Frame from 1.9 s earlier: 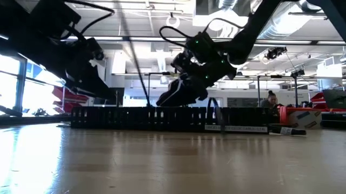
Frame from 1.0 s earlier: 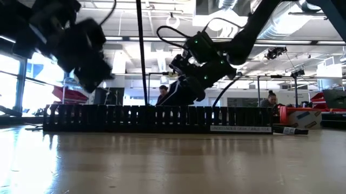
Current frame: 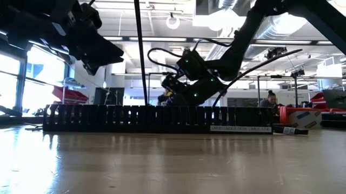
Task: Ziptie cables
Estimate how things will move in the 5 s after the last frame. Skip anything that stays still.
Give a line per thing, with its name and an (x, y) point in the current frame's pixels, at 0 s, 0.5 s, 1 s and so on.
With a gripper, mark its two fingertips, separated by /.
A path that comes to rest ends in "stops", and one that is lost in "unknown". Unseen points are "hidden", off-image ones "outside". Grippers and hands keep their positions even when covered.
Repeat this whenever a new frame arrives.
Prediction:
long black duct cover: hidden hidden (153, 78) (154, 85) (155, 92) (156, 93) (158, 94) (159, 96) (161, 100) (162, 100) (163, 102)
black zip tie: (245, 73) (245, 72) (246, 72) (246, 71) (246, 71) (245, 71) (244, 71) (245, 70) (246, 68) (247, 67) (250, 67)
robot's left gripper: (125, 59)/(123, 54) (120, 34)/(120, 34) (98, 22)/(98, 22) (82, 68)/(82, 68) (77, 87)/(77, 87) (77, 89)/(77, 89) (82, 83)/(82, 83) (79, 103)/(79, 103) (86, 97)/(86, 97) (106, 85)/(106, 85) (106, 114)/(106, 114)
robot's right gripper: (160, 143)/(160, 140) (160, 117)/(162, 118) (136, 77)/(139, 81) (132, 93)/(135, 96) (135, 96)/(139, 100) (133, 95)/(137, 99) (133, 95)/(138, 98) (135, 100)/(140, 103) (136, 101)/(141, 104) stops

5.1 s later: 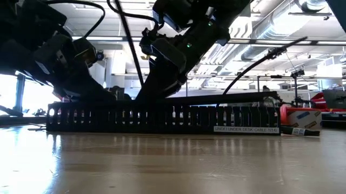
black zip tie: (136, 62) (135, 62) (136, 62) (136, 62) (136, 62) (134, 78) (131, 106) (140, 114) (142, 136) (149, 135) (135, 134)
black zip tie: (250, 67) (250, 65) (250, 66) (250, 66) (250, 66) (250, 67) (251, 68) (257, 67) (263, 67) (264, 68) (263, 62)
robot's left gripper: (106, 114)/(106, 114) (105, 115)/(105, 115) (105, 115)/(105, 115) (106, 114)/(106, 114) (106, 114)/(106, 114) (106, 113)/(106, 113) (108, 109)/(108, 109) (132, 80)/(132, 80) (146, 119)/(146, 119) stops
robot's right gripper: (137, 102)/(142, 105) (133, 86)/(138, 91) (151, 65)/(154, 69) (156, 75)/(156, 76) (154, 99)/(154, 101) (149, 116)/(151, 116) (149, 117)/(151, 117) (149, 116)/(151, 117) (150, 117)/(152, 118) (150, 117)/(151, 118) (160, 101)/(155, 107)

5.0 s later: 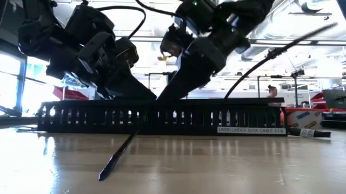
black slotted cable duct: (162, 120) (156, 119) (149, 119) (145, 119) (141, 120) (136, 120) (131, 120) (129, 120) stops
long black duct cover: (163, 103) (157, 103) (151, 102) (153, 102) (154, 101) (152, 100) (127, 100) (117, 100) (114, 99) (120, 93) (140, 83)
black zip tie: (135, 134) (139, 134) (143, 135) (147, 136) (150, 138) (128, 140) (113, 87) (113, 61) (114, 58) (109, 57) (108, 56)
black zip tie: (263, 62) (259, 62) (255, 61) (261, 73) (268, 85) (276, 84) (262, 77) (262, 69) (265, 61) (241, 57) (226, 59)
black cable bundle with white label: (180, 127) (172, 127) (165, 127) (161, 127) (158, 128) (158, 128) (156, 129) (155, 129) (155, 129) (151, 129) (149, 129)
robot's left gripper: (145, 122)/(145, 122) (146, 121)/(146, 121) (150, 103)/(150, 103) (171, 120)/(171, 120) (168, 120)/(168, 120) (164, 121)/(164, 121) (138, 101)/(138, 101) (89, 34)/(89, 34) (66, 51)/(66, 51) (98, 50)/(92, 48) (92, 78)/(83, 80)
robot's right gripper: (160, 101)/(155, 107) (178, 119)/(171, 119) (175, 127)/(172, 125) (174, 126)/(171, 125) (177, 108)/(172, 108) (185, 70)/(180, 73) (177, 75)/(176, 83) (174, 68)/(170, 74) (188, 103)/(184, 101) (191, 96)/(190, 96) (210, 68)/(210, 68)

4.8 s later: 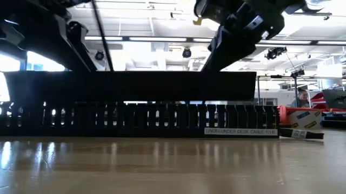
black slotted cable duct: (128, 120) (128, 120) (128, 120) (128, 120) (128, 120) (127, 120) (121, 120) (115, 120) stops
long black duct cover: (130, 86) (155, 78) (167, 67) (176, 74) (183, 57) (176, 54) (111, 109) (126, 104) (132, 102) (132, 102) (126, 88)
black zip tie: (108, 56) (108, 56) (106, 56) (109, 56) (108, 58) (97, 72) (46, 136) (58, 127) (61, 123) (62, 123) (78, 101)
black zip tie: (223, 59) (230, 58) (237, 59) (239, 58) (229, 72) (210, 92) (150, 138) (181, 131) (210, 131) (215, 131) (205, 123)
robot's left gripper: (97, 70)/(88, 71) (82, 84)/(76, 85) (96, 91)/(89, 96) (94, 99)/(91, 102) (82, 51)/(82, 51) outside (59, 95)/(59, 94) (70, 83)/(70, 82) (65, 82)/(65, 82) (66, 82)/(66, 82) (59, 43)/(59, 17)
robot's right gripper: (201, 77)/(201, 77) (225, 64)/(225, 64) (235, 44)/(235, 44) (244, 48)/(244, 48) (266, 32)/(258, 36) outside (295, 18)/(252, 27) (216, 107)/(179, 82) (224, 155)/(191, 111) (217, 146)/(192, 111) (220, 127)/(200, 110)

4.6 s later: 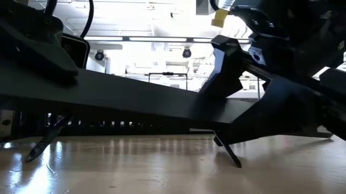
black slotted cable duct: (112, 120) (112, 120) (112, 120) (115, 120) (118, 120) (117, 120) (117, 120) (117, 120) (117, 120) (117, 120) (126, 119)
long black duct cover: (131, 102) (125, 84) (119, 66) (110, 83) (110, 98) (117, 95) (121, 88) (121, 84) (122, 87) (121, 93) (142, 115)
black zip tie: (62, 123) (82, 95) (102, 67) (102, 57) (100, 58) (106, 58) (108, 58) (109, 58) (111, 58) (113, 58) (112, 122)
black zip tie: (215, 131) (202, 121) (189, 110) (183, 103) (181, 100) (177, 97) (174, 92) (172, 90) (173, 92) (169, 95) (135, 113)
black cable bundle with white label: hidden hidden (126, 127) (133, 127) (137, 128) (136, 127) (135, 127) (135, 127) (134, 127) (134, 127) hidden
robot's left gripper: (66, 82)/(66, 82) (59, 25)/outside outside (22, 11)/(22, 11) (15, 18)/(15, 18) (25, 56)/(25, 56) (37, 60)/(37, 60) (34, 79)/(34, 79) (34, 71)/(34, 71) (31, 98)/(31, 98) (21, 106)/(21, 106)
robot's right gripper: (215, 143)/(192, 111) (220, 112)/(201, 99) (177, 67)/(170, 68) (130, 103)/(128, 104) (121, 98)/(122, 101) (125, 102)/(131, 109) (121, 92)/(127, 101) (128, 98)/(133, 105) (126, 95)/(130, 103) (129, 98)/(132, 105) (133, 112)/(133, 118)

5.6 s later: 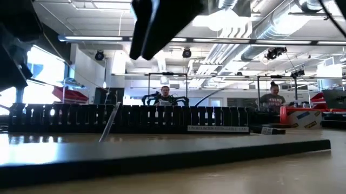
long black duct cover: (142, 156) (151, 167) (151, 168) (149, 167) (139, 150) (126, 83) (126, 61) (130, 88) (128, 100) (128, 99) (127, 96)
black zip tie: (113, 116) (101, 83) (99, 67) (99, 58) (99, 57) (106, 58) (120, 59) (128, 60) (129, 62) (132, 79) (131, 82)
black zip tie: (210, 95) (212, 80) hidden hidden hidden hidden (192, 73) (189, 81) (190, 87) stops
robot's left gripper: (22, 90)/(22, 90) (25, 54)/(25, 54) (4, 56)/(4, 56) (9, 55)/(9, 55) outside outside (74, 6)/(74, 6) (61, 65)/(61, 65) (61, 77)/(61, 77) (67, 62)/(67, 62) (62, 83)/(62, 83)
robot's right gripper: (145, 60)/(135, 60) (232, 70)/(167, 81) (192, 169)/(108, 132) outside outside (147, 12)/(147, 32) (140, 62)/(144, 72) (140, 86)/(144, 91) (140, 102)/(143, 105) (133, 94)/(137, 96) (136, 100)/(141, 102)

